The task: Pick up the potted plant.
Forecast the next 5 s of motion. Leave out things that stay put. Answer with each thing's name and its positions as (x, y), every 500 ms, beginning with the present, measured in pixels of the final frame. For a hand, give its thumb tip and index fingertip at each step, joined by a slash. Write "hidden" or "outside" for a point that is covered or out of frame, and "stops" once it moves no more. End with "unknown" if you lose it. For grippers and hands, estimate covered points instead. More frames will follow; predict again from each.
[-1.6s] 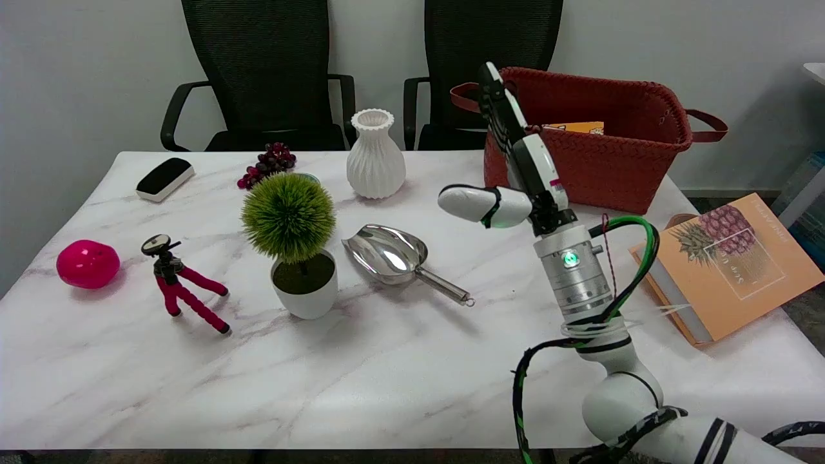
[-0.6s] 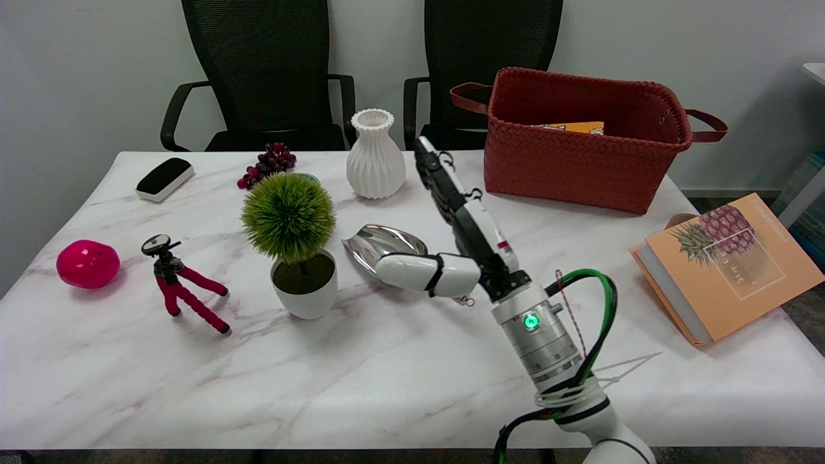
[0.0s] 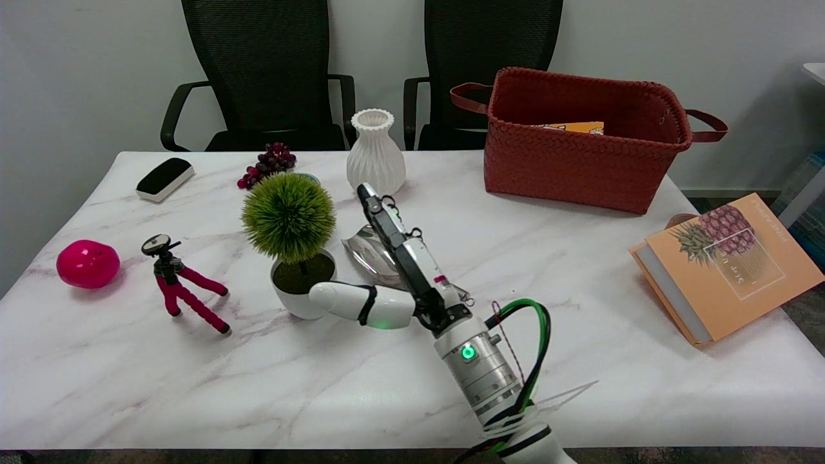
five-fingered robot hand: (311, 294)/(363, 184) (311, 289)/(363, 199) (312, 284)/(363, 213) (310, 283)/(361, 222) (308, 284)/(357, 226) (304, 280)/(354, 219) (295, 280)/(347, 212) (290, 286)/(342, 220) (287, 287)/(338, 226) (287, 285)/(335, 229) (290, 279)/(335, 229)

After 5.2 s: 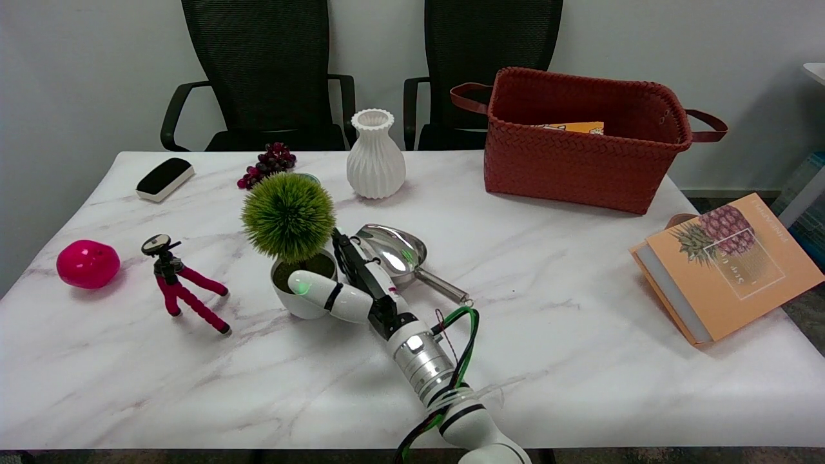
five-fingered robot hand: (289, 278)/(334, 229) (282, 286)/(329, 231) (275, 289)/(325, 231) (274, 297)/(324, 232) (273, 305)/(323, 233) (274, 311)/(322, 233) stops

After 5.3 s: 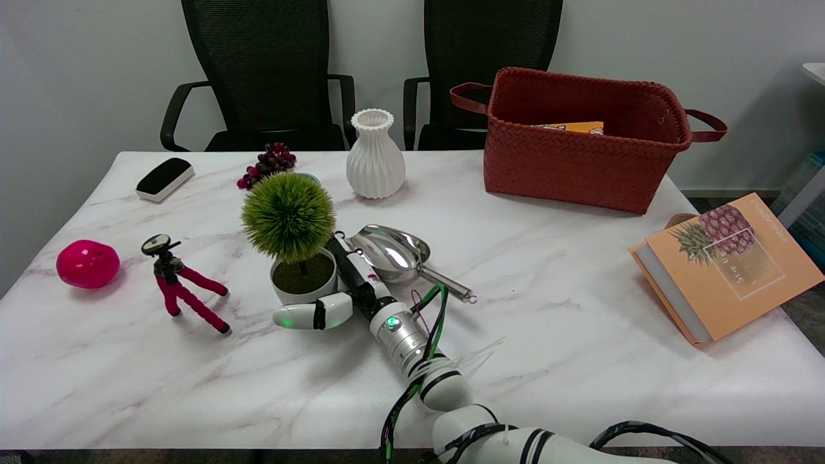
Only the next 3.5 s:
green plant in white pot: (294, 242) (294, 242) (294, 242) (290, 255) (299, 249) (305, 243) (311, 238) (308, 213)
five-fingered robot hand: (273, 316)/(321, 227) (276, 330)/(320, 226) (273, 333)/(316, 229) (273, 327)/(297, 255) (275, 311)/(294, 259) (280, 302)/(297, 257) (286, 294)/(300, 253) (285, 282)/(297, 232)

